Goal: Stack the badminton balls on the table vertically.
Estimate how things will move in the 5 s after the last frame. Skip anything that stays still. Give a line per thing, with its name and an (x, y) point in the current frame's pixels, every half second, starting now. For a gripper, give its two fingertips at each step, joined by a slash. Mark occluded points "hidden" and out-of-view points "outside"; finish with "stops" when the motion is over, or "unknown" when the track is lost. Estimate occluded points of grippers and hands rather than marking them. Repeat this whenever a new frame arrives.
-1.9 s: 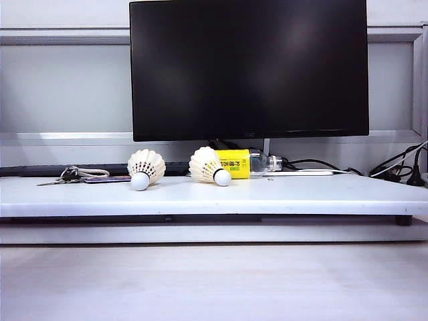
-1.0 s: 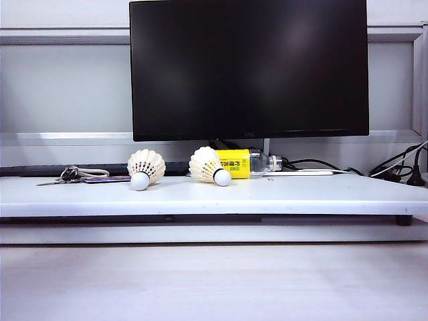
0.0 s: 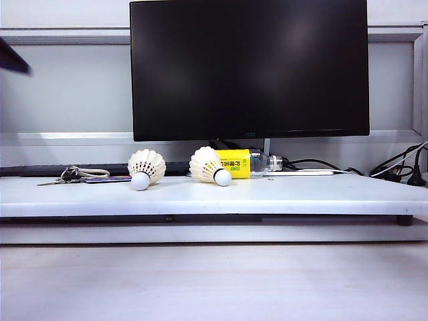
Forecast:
white feather shuttlecock: (145, 169) (145, 169) (145, 169) (145, 169) (145, 169) (145, 169) (145, 169) (145, 169) (146, 169) (147, 169) (159, 169)
robot's left gripper: outside/(30, 73) (59, 145)/(104, 126) (118, 137)/(164, 135) (125, 163)/(171, 166) (121, 164)/(166, 164) (124, 181)/(169, 183) (127, 184)/(162, 187) (130, 182)/(159, 185) (131, 185)/(153, 187) (132, 186)/(150, 188) (134, 186)/(148, 189)

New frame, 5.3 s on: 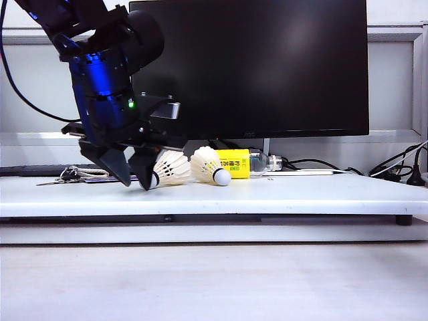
white feather shuttlecock: (168, 169) (169, 169) (170, 169) (169, 169) (166, 162) (152, 139) (128, 159) (120, 154) (121, 152) (194, 109) (266, 66)
robot's left gripper: (132, 185)/(150, 190) (143, 178)/(159, 185) (146, 176)/(162, 183) (149, 185)/(167, 190) (146, 186)/(159, 191) (130, 134)/(140, 138) (97, 158)/(104, 163) (86, 126)/(93, 129) (91, 142)/(99, 146) (142, 148)/(154, 145) (243, 83)/(251, 61)
robot's right gripper: outside outside outside outside outside outside outside outside outside outside (421, 47)/(427, 59)

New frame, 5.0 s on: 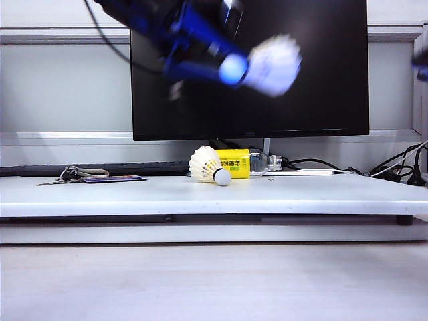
white feather shuttlecock: (265, 67) (304, 24) (339, 32) (353, 61) (332, 85) (285, 140) (233, 160) (214, 170) (211, 170) (213, 170) (213, 165)
white feather shuttlecock: (209, 167) (209, 167) (209, 167) (209, 167) (209, 167) (209, 167) (202, 167) (194, 167) (187, 167) stops
robot's left gripper: (241, 85)/(250, 63) (285, 48)/(289, 23) (329, 66)/(336, 41) (333, 80)/(341, 54) (322, 86)/(331, 57) (254, 156)/(270, 144) (201, 171)/(217, 165) (181, 191)/(202, 190) (173, 192)/(192, 192) (181, 192)/(200, 191) (184, 192)/(196, 192)
robot's right gripper: (421, 48)/(427, 60) outside outside/(423, 12) (412, 16)/(424, 39) outside (399, 22)/(422, 62) (401, 34)/(427, 71) (402, 45)/outside (404, 48)/outside (404, 51)/outside (406, 55)/outside

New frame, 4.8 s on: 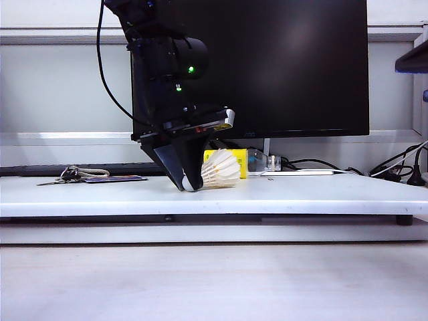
white feather shuttlecock: (214, 170) (211, 156) (205, 152) (199, 153) (215, 155) (230, 157) (251, 171) stops
robot's left gripper: (184, 192)/(197, 192) (180, 187)/(192, 186) (160, 169)/(172, 169) (171, 168)/(183, 166) (195, 161)/(209, 157) (210, 175)/(223, 170) (214, 184)/(233, 178) (220, 140)/(242, 128) (226, 142)/(250, 130) (192, 168)/(211, 160) (206, 147)/(232, 142)
robot's right gripper: (406, 52)/outside (406, 56)/outside (407, 62)/outside (407, 64)/outside (407, 68)/outside (408, 75)/outside (408, 81)/outside (410, 82)/outside (423, 98)/outside (424, 100)/outside (414, 94)/outside

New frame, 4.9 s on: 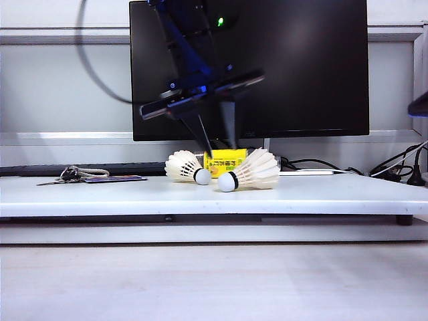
white feather shuttlecock: (252, 171) (252, 171) (252, 171) (252, 171) (252, 171) (252, 171) (252, 171) (252, 171) (256, 172) (259, 173) (249, 161)
robot's left gripper: (210, 159)/(235, 150) (187, 71)/(199, 71) (125, 88)/(136, 89) (107, 99)/(117, 93) (121, 106)/(131, 97) (99, 72)/(109, 61) (70, 20)/(80, 5) (56, 10)/outside outside stops
robot's right gripper: (419, 98)/outside (400, 51)/outside (312, 26)/(337, 46) (278, 102)/(274, 96) (241, 133)/(236, 120) (225, 148)/(223, 140) (221, 172)/(219, 161) (232, 175)/(229, 163) (230, 190)/(226, 177) (229, 192)/(227, 183) (229, 185)/(228, 177)

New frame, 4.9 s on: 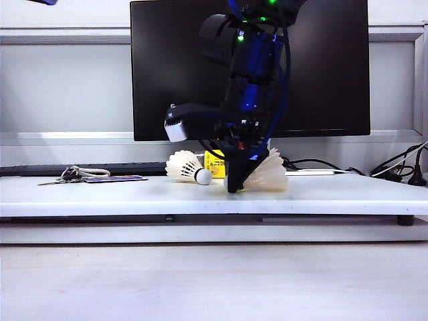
white feather shuttlecock: (259, 173) (213, 122) (216, 89) (263, 58) (292, 87) (303, 139) (299, 143) (293, 146) (288, 160) (280, 162) (275, 162)
robot's left gripper: (52, 0)/outside (52, 1)/outside (43, 12)/outside (37, 28)/(48, 13) (36, 29)/(47, 15) (36, 31)/(47, 16) (33, 34)/(44, 20) (33, 34)/(44, 19) (25, 61)/(36, 47) (22, 22)/(32, 5) (24, 17)/(34, 0)
robot's right gripper: (231, 191)/(229, 182) (178, 109)/(186, 109) (191, 64)/(198, 72) (240, 31)/(246, 40) (281, 62)/(291, 69) (289, 117)/(300, 123) (288, 132)/(299, 137) (281, 132)/(295, 135) (281, 137)/(295, 140) (261, 134)/(288, 141) (231, 105)/(257, 108)

